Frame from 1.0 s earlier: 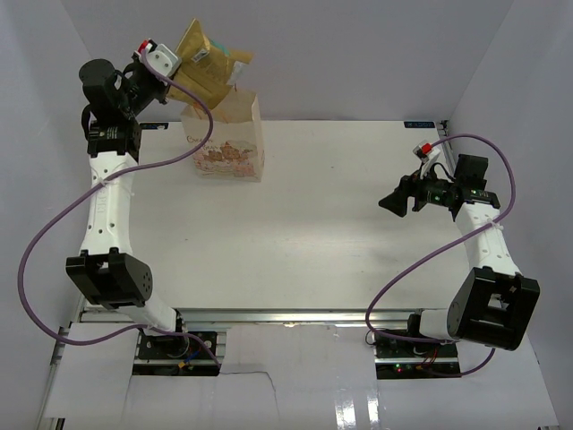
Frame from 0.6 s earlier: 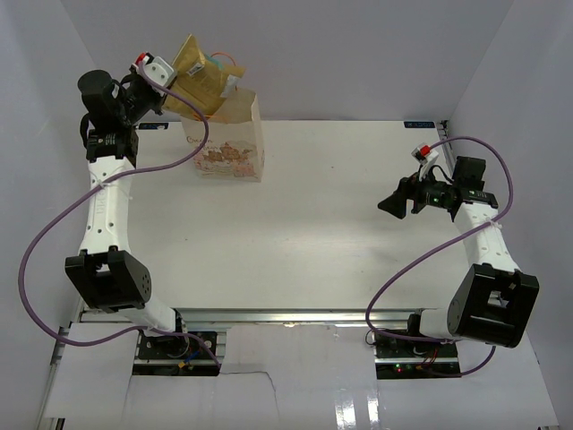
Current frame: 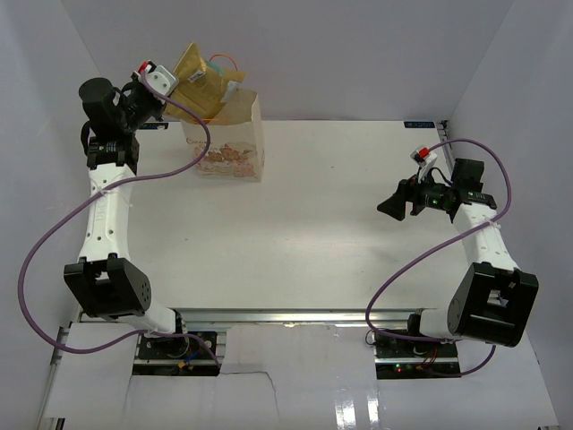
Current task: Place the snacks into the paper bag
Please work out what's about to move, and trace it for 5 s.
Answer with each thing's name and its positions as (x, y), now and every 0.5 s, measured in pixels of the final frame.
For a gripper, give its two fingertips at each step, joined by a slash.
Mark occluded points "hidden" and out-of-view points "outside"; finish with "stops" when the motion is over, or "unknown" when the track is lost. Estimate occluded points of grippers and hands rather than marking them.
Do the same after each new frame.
tan snack pouch: (203, 86) (203, 79) (206, 90) (206, 91) (209, 95) (208, 93) (209, 95) (206, 90) (210, 99) (210, 99) (205, 101)
robot's left gripper: (174, 80)/(176, 82) (173, 74)/(175, 75) (178, 86)/(180, 88) (179, 86)/(181, 88) (182, 90)/(185, 93) (182, 88)/(182, 88) (185, 92)/(185, 92) (182, 88)/(182, 88) (185, 97)/(185, 97) stops
robot's right gripper: (378, 206)/(392, 195) (377, 208)/(392, 197) (377, 209)/(391, 198) (376, 210)/(391, 200) (377, 210)/(391, 200) (376, 212)/(390, 202) (376, 213)/(390, 203) (375, 215)/(389, 205) (370, 205)/(381, 188) (298, 118)/(302, 102) (224, 92)/(228, 88)

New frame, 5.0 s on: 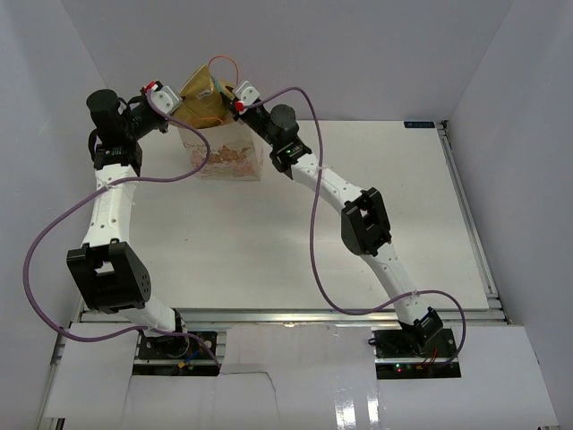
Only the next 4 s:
tan snack pouch: (205, 101) (204, 97) (204, 89) (203, 92) (201, 95) (199, 103) (205, 117) stops
printed paper bag with orange handles: (223, 137) (220, 137) (220, 137) (220, 137) (219, 138) (216, 141) stops
robot's left gripper: (184, 96)/(184, 96) (180, 85)/(180, 85) (179, 83)/(179, 83) (178, 86)/(178, 86) (179, 87)/(179, 87) (177, 79)/(182, 84) (185, 73)/(192, 81) (155, 85)/(187, 100) (184, 184)/(207, 187)
robot's right gripper: (223, 90)/(228, 85) (239, 94)/(240, 93) (235, 94)/(235, 94) (254, 50)/(254, 50) (232, 91)/(232, 91) (227, 98)/(227, 98) (231, 97)/(231, 96) (311, 98)/(333, 76) (379, 201)/(406, 188)

